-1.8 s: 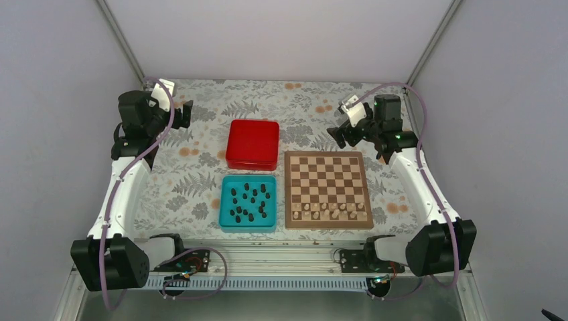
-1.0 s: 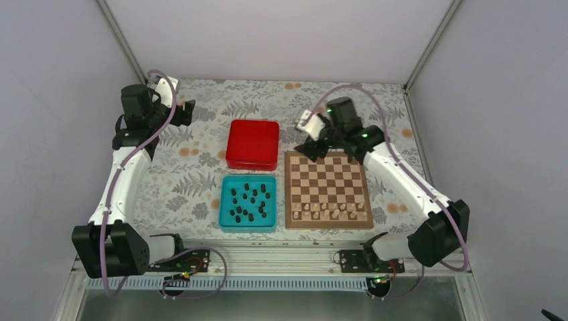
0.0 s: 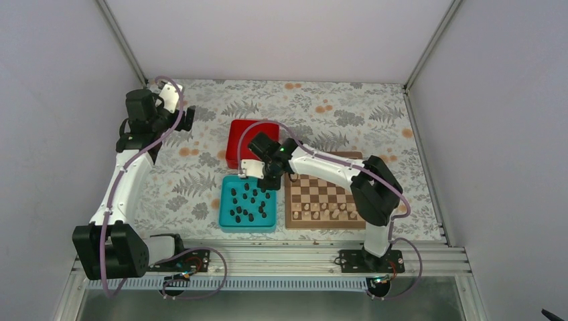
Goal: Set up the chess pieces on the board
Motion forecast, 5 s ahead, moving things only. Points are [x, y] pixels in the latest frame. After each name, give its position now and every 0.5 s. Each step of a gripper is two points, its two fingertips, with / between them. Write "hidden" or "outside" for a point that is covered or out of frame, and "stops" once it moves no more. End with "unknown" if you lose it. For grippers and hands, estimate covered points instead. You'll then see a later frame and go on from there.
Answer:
dark chess piece: [263, 188] hidden hidden hidden [324, 145] [326, 155] [328, 158] hidden hidden hidden hidden
robot's right gripper: [262, 187]/[263, 177] [261, 187]/[261, 181] [260, 183]/[260, 181] [287, 139]/[288, 137] [322, 138]/[324, 136] [326, 151]/[328, 148] [329, 154]/[331, 152] [327, 159]/[335, 149] [278, 163]/[281, 149] [250, 184]/[250, 174] [244, 187]/[244, 178]

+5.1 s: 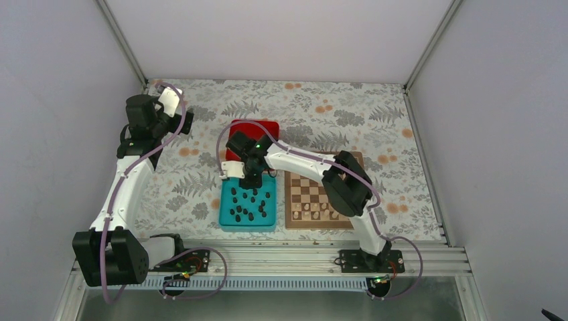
robot's right gripper: [244, 188]/[244, 179] [246, 189]/[246, 182] [247, 181]/[247, 180] [291, 133]/[292, 132] [315, 150]/[316, 149] [319, 153]/[320, 152] [321, 156]/[321, 155] [320, 157]/[320, 156] [320, 158]/[320, 156] [319, 161]/[322, 156] [299, 150]/[303, 140]

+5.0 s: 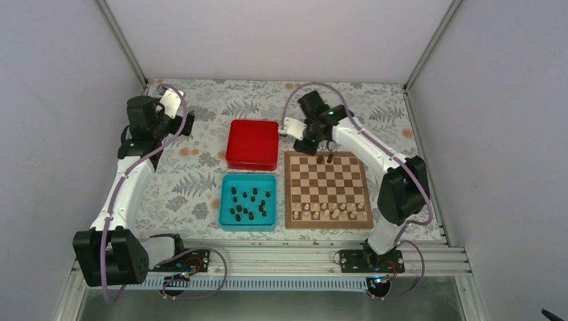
robot's right gripper: [296, 151]/[300, 140] [245, 186]/[245, 175] [236, 192]/[236, 181] [232, 192]/[232, 182] [233, 190]/[232, 188] [249, 154]/[249, 151] [298, 147]/[298, 145] [312, 151]/[313, 149] [322, 148]/[323, 146] [323, 150]/[324, 148] [322, 155]/[322, 154]

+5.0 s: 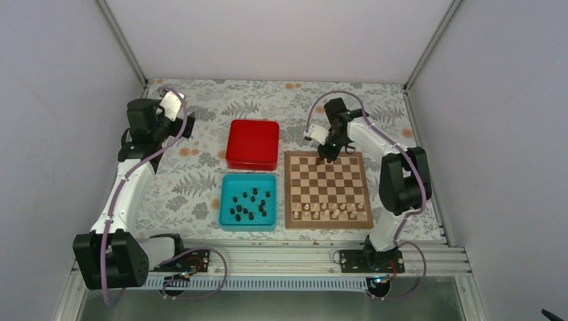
robot's right gripper: [321, 156]/[322, 154] [315, 161]/[316, 159] [311, 159]/[311, 157] [310, 158]/[311, 156] [311, 158]/[311, 156] [313, 157]/[314, 155] [313, 157]/[314, 155] [315, 153]/[319, 144] [316, 166]/[319, 159] [312, 168]/[316, 161] [311, 168]/[314, 163]

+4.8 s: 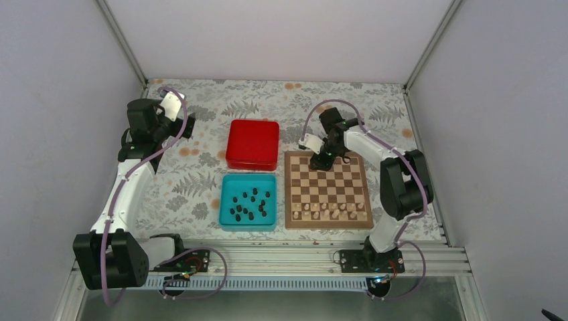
robot's right gripper: [312, 168]/[315, 162] [310, 164]/[310, 163] [303, 156]/[304, 154] [304, 157]/[305, 156] [303, 161]/[306, 156] [283, 153]/[286, 142] [252, 187]/[252, 176] [256, 193]/[256, 182] [254, 193]/[254, 185] [257, 185]/[257, 182] [283, 147]/[284, 144]

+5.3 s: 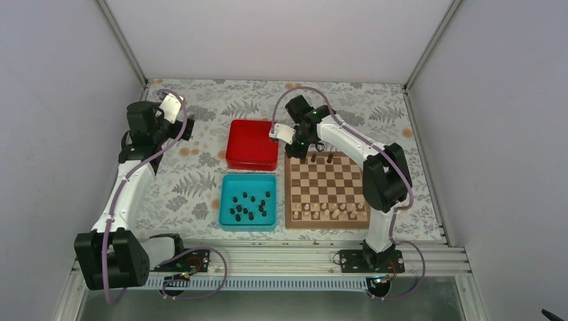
dark chess piece: [251, 216] [251, 216] [251, 216] [251, 216] [251, 216] [251, 216] [251, 216] [251, 216] [273, 202] [309, 178] [345, 155]
robot's right gripper: [290, 154]/[291, 152] [295, 157]/[296, 155] [296, 157]/[297, 155] [295, 158]/[296, 155] [283, 149]/[287, 136] [250, 205]/[249, 194] [252, 217]/[250, 206] [252, 219]/[251, 209] [251, 214]/[250, 212] [288, 146]/[289, 143] [356, 142]/[357, 140]

